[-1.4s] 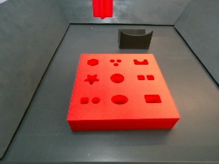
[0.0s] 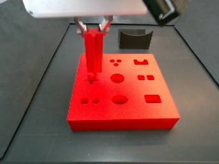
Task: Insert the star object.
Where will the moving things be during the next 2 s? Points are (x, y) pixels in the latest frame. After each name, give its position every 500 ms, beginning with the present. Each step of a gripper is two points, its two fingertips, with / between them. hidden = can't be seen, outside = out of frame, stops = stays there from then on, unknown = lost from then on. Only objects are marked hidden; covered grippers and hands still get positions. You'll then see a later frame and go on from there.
red star peg: (94, 51) (91, 58) (88, 61) (95, 66) (94, 73)
robot gripper: (85, 39)/(102, 38) (83, 46)/(99, 44) (80, 50)/(95, 49) (88, 53)/(102, 53) (87, 61)/(102, 60)

